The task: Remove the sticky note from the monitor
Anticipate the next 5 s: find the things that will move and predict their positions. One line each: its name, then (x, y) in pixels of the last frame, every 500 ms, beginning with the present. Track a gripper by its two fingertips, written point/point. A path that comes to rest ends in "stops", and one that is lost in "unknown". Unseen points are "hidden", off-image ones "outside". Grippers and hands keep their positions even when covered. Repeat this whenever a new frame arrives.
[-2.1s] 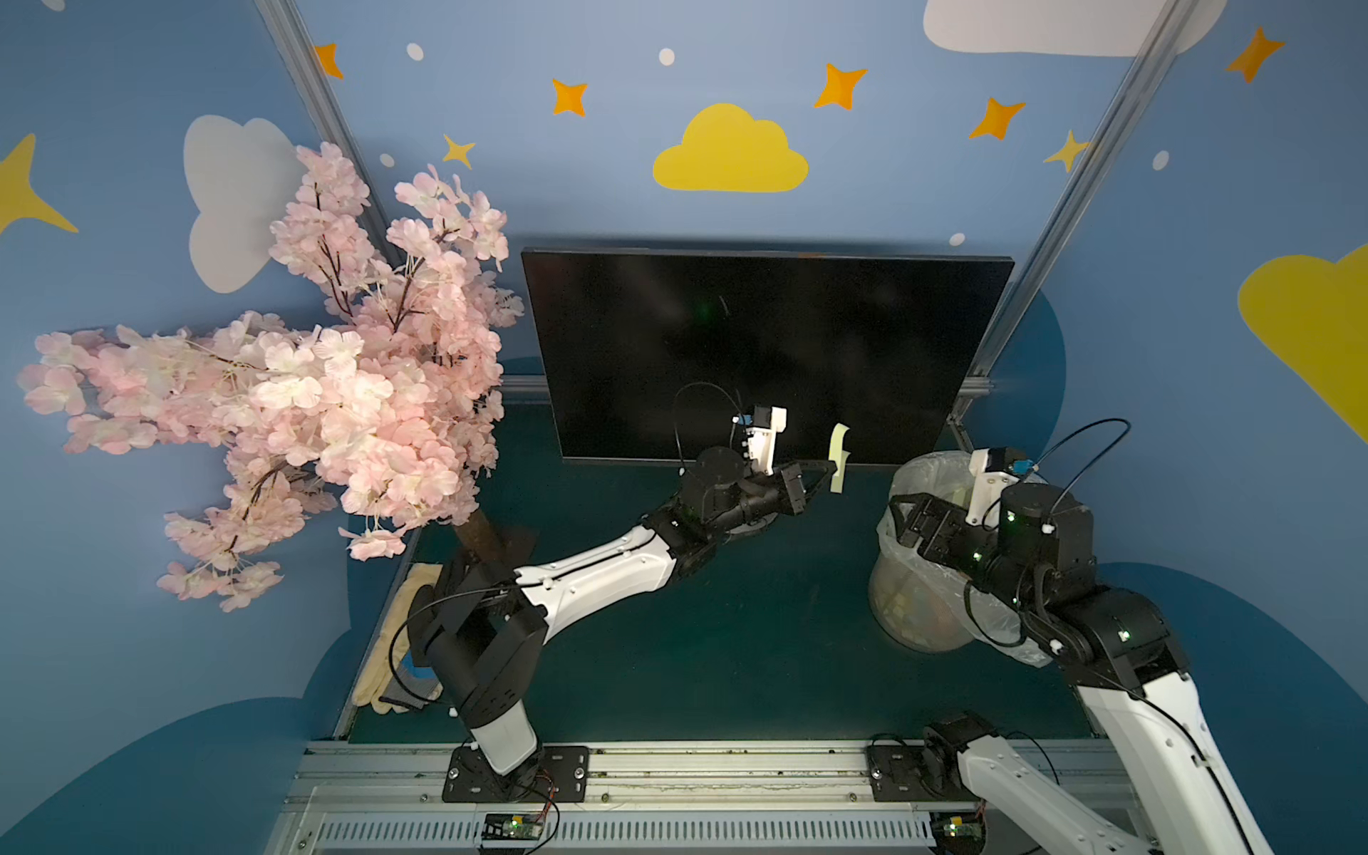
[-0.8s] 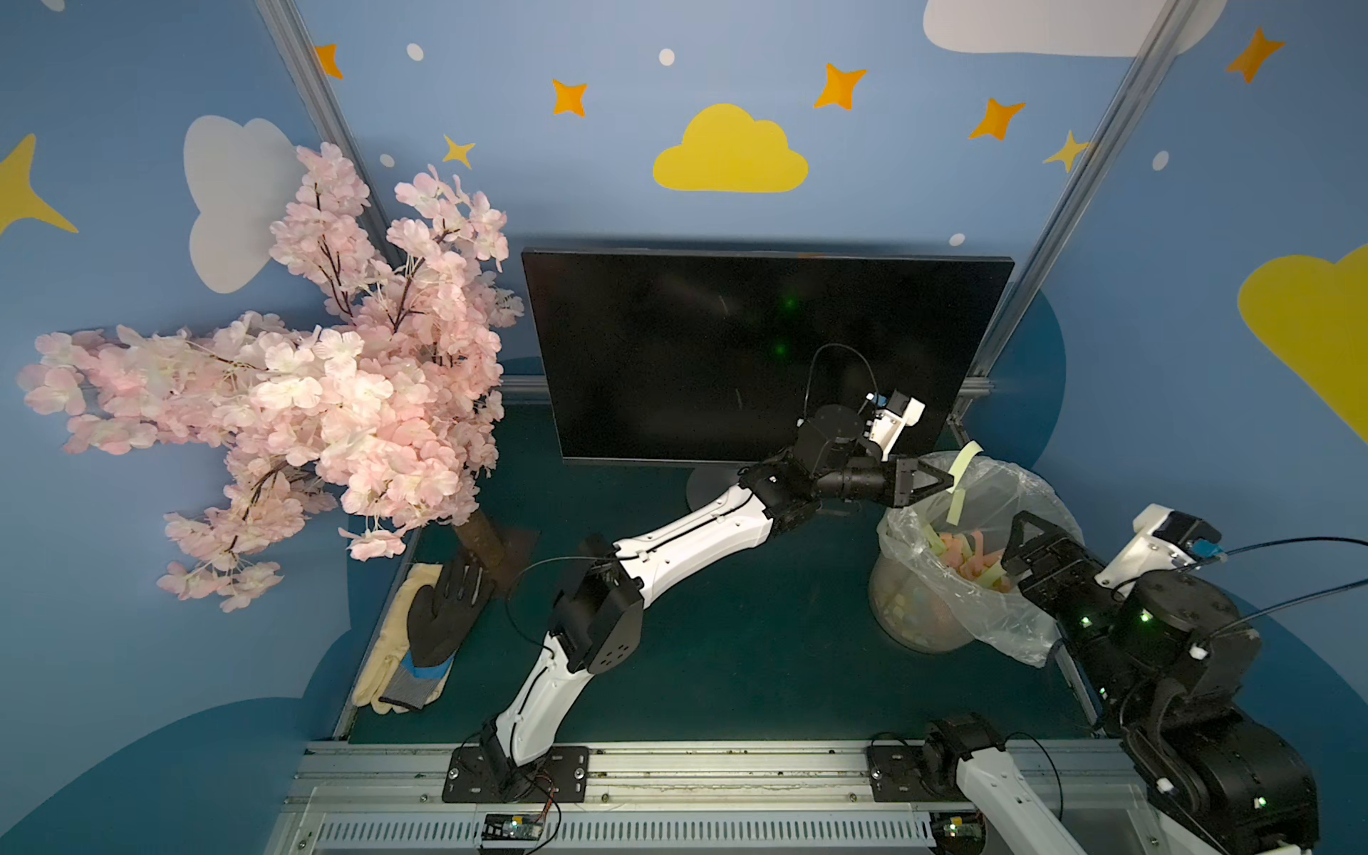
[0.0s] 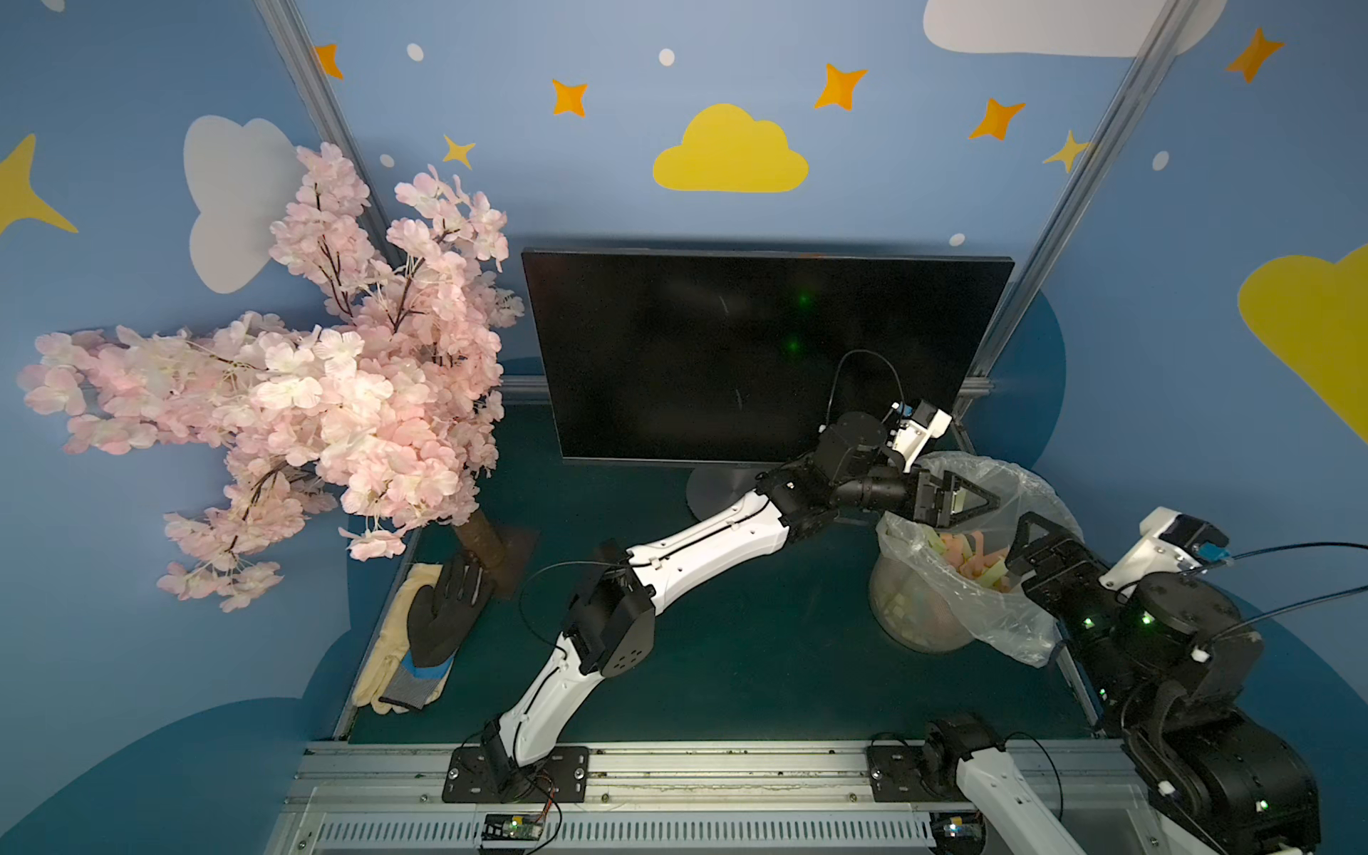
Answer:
left gripper: (998, 498)/(992, 507) (971, 468)/(964, 479) (902, 451)/(896, 464) (841, 473)/(834, 495) (837, 481)/(828, 504) (841, 487)/(830, 508) (844, 488)/(835, 505) (844, 489)/(839, 499) (843, 491)/(840, 496) (840, 494)/(837, 503) (843, 491)/(834, 512)
right gripper: (1026, 515)/(1009, 562) (1007, 507)/(994, 553) (960, 487)/(955, 530) (907, 477)/(916, 515) (876, 481)/(885, 508) (866, 489)/(879, 515) (868, 488)/(881, 515) (870, 491)/(881, 517) (872, 493)/(883, 521) stops

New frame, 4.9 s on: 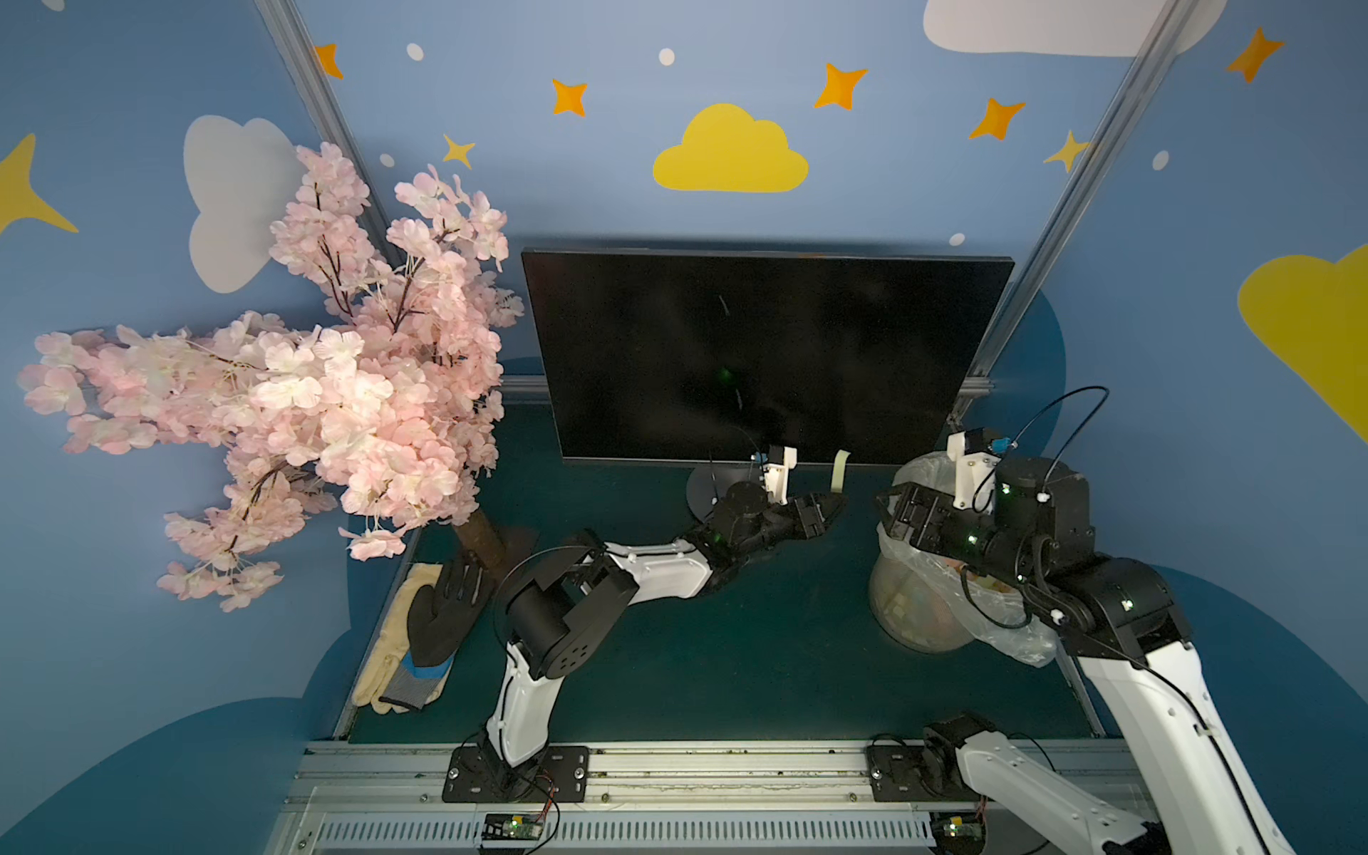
light green sticky note: (838, 472) (838, 472) (838, 472) (842, 468) (838, 479) (844, 468) (881, 445) (939, 443) (965, 489) (946, 536) (943, 545)
left gripper: (842, 494)/(834, 515) (844, 479)/(834, 500) (849, 481)/(840, 502) (849, 483)/(847, 489) (840, 496)/(838, 500) (842, 485)/(840, 492) (879, 464)/(876, 470) (935, 467)/(932, 473) (968, 496)/(964, 503) (993, 498)/(980, 508) (950, 489)/(934, 504)
right gripper: (876, 498)/(887, 528) (876, 498)/(887, 528) (881, 498)/(891, 528) (881, 500)/(891, 530) (881, 504)/(893, 534) (887, 509)/(900, 541) (915, 511)/(926, 554) (988, 514)/(983, 563) (1019, 522)/(1004, 574) (1016, 525)/(1001, 577) (991, 517)/(982, 565)

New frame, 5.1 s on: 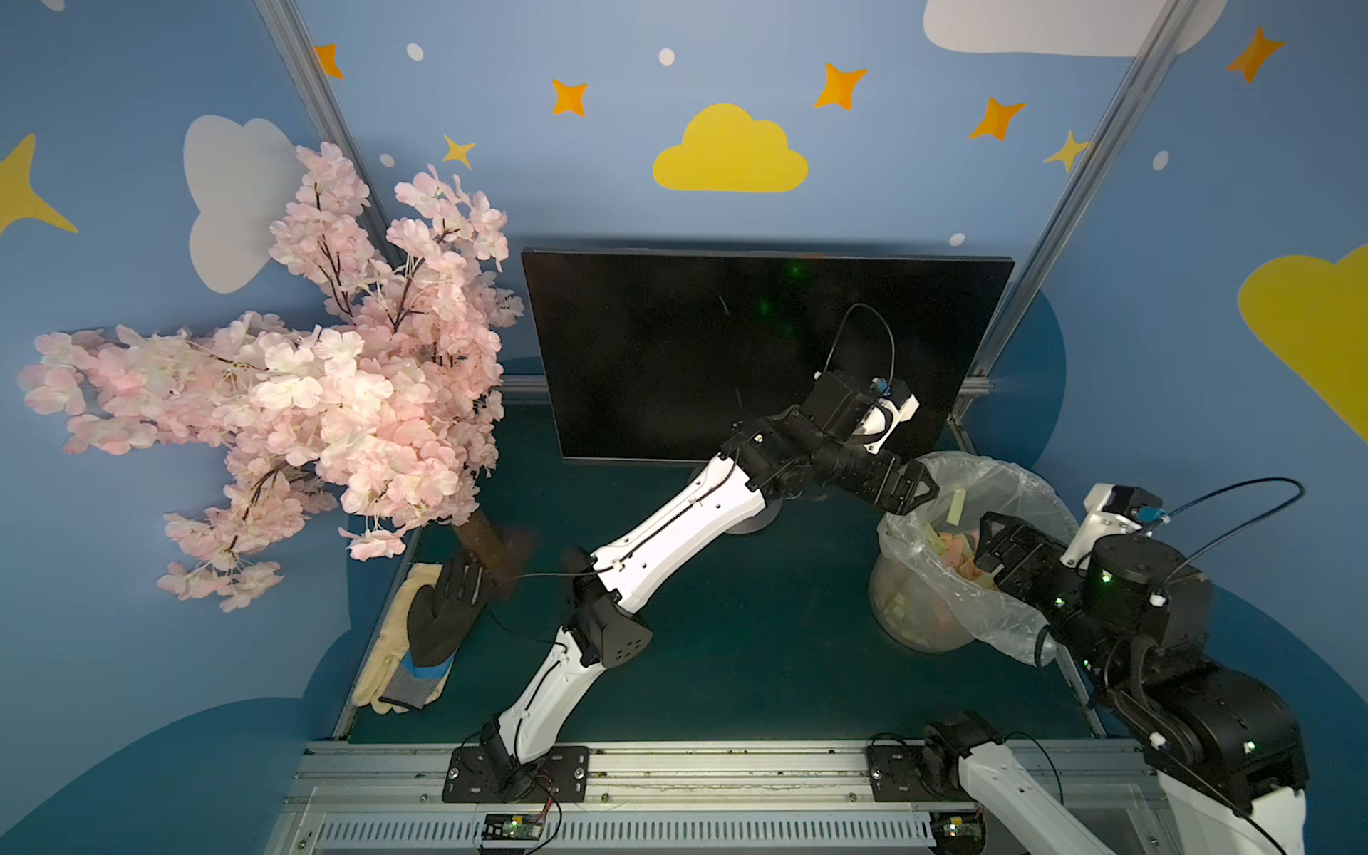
light green sticky note: (947, 549) (947, 549) (946, 554) (944, 560) (933, 576) (914, 572) (870, 567) (817, 563) stops
light green sticky note: (943, 545) (943, 545) (942, 548) (939, 554) (927, 570) (907, 566) (864, 560) (810, 557) stops
waste bin with clear plastic liner: (966, 554) (966, 554) (967, 560) (968, 568) (960, 583) (940, 579) (898, 575) (842, 570) stops
left gripper: (938, 487)/(921, 502) (934, 519)/(917, 539) (929, 513)/(915, 529) (923, 506)/(912, 519) (915, 504)/(906, 519) (897, 502)/(886, 517) (855, 500)/(844, 515) (800, 498)/(789, 513) (805, 488)/(789, 512) (790, 454)/(774, 482) (683, 475)/(673, 504)
right gripper: (985, 515)/(977, 562) (964, 515)/(960, 560) (960, 514)/(956, 559) (955, 513)/(953, 558) (955, 513)/(953, 558) (953, 511)/(951, 556) (951, 505)/(948, 549) (949, 496)/(947, 539) (945, 487)/(943, 530) (966, 455)/(955, 494) (1018, 442)/(996, 471)

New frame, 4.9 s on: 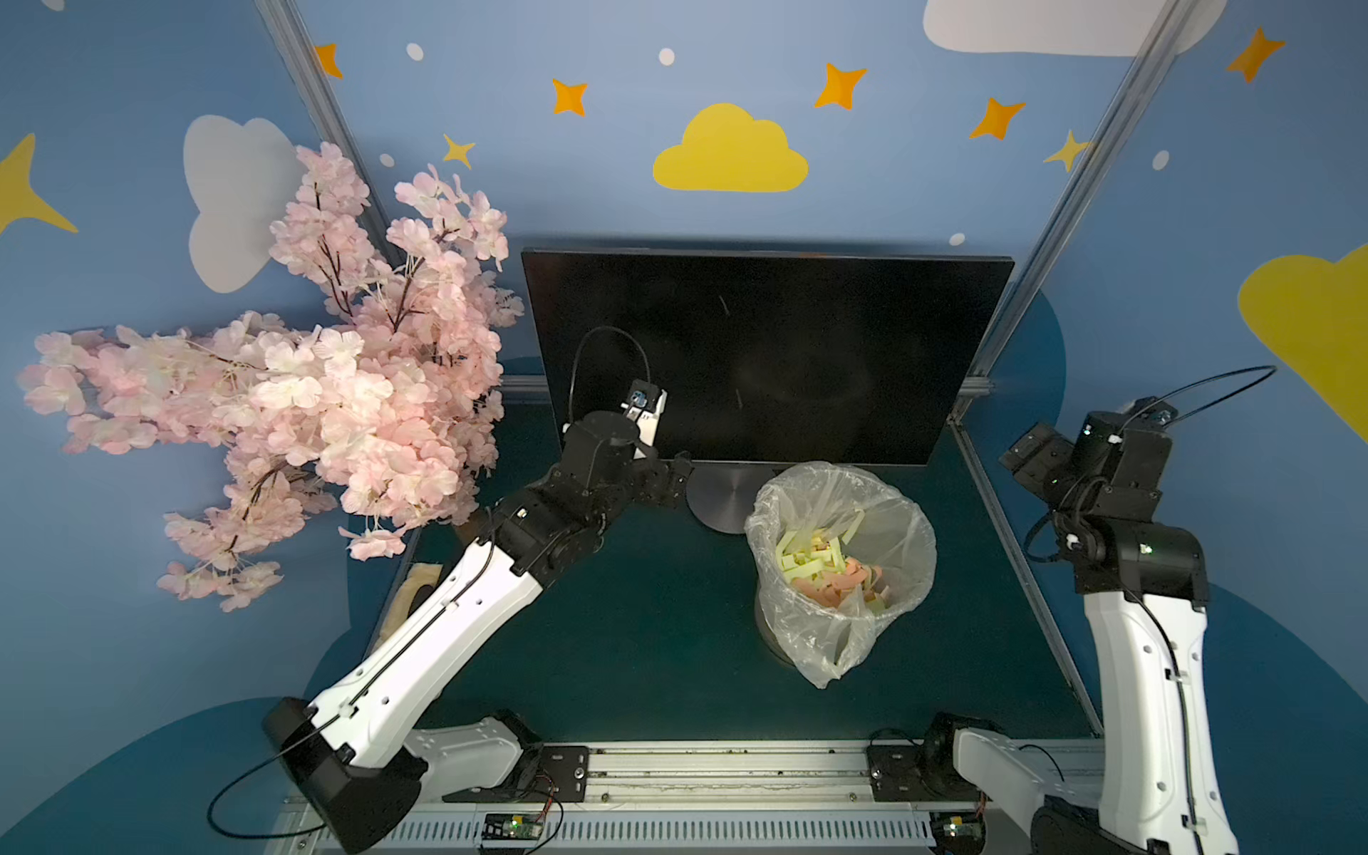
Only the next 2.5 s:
left gripper: (692, 466)/(682, 496) (646, 511)/(637, 537) (633, 524)/(626, 547) (601, 528)/(596, 554) (607, 543)/(603, 569) (606, 538)/(601, 566)
right gripper: (1026, 430)/(1002, 460) (988, 494)/(970, 515) (955, 513)/(943, 537) (947, 519)/(938, 547) (943, 522)/(934, 551) (918, 520)/(911, 550)

